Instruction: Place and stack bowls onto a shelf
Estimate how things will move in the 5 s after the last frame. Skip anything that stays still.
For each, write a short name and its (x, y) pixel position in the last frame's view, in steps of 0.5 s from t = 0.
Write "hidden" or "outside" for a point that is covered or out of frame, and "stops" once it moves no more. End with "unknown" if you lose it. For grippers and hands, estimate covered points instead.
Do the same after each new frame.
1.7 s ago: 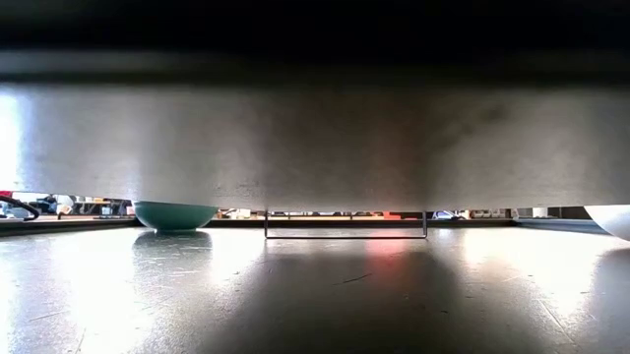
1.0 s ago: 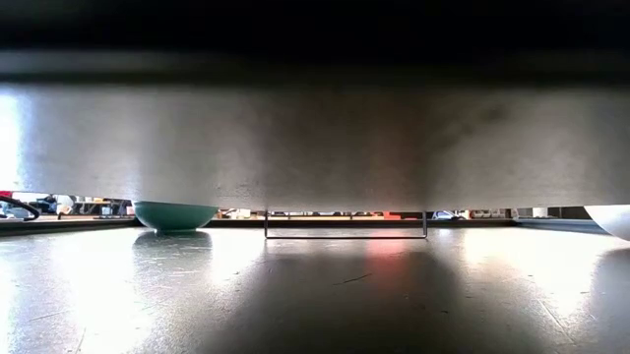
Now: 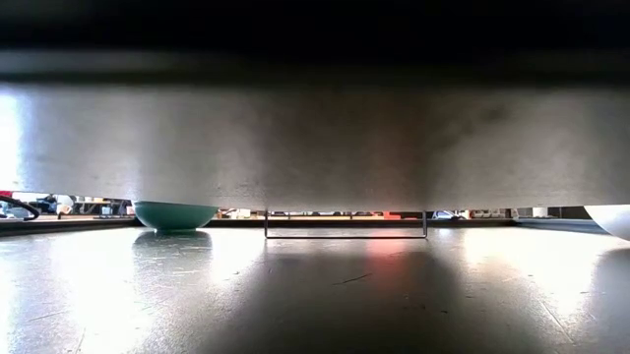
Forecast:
white bowl: (618, 219) (618, 219) (618, 219) (618, 219) (618, 219) (618, 219) (618, 219) (618, 219) (618, 219) (617, 219) (603, 219)

